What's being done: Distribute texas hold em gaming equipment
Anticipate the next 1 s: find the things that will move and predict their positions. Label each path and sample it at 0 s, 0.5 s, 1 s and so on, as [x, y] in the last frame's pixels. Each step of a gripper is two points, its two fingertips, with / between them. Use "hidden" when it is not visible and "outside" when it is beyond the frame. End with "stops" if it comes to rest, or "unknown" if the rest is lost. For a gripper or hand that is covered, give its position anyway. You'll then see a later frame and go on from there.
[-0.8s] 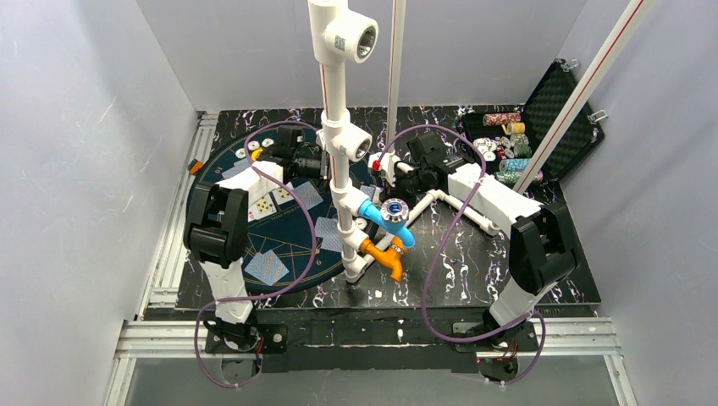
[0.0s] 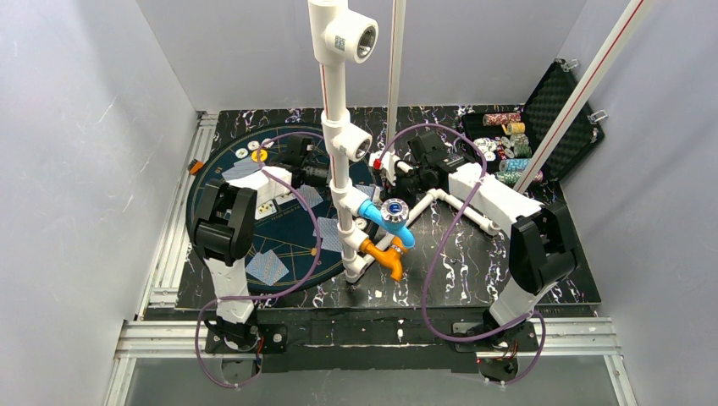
blue-backed playing card: [367, 194] [361, 186] [350, 177]
left gripper: [353, 190]/[355, 184] [350, 182]/[351, 177] [340, 175]/[341, 171]

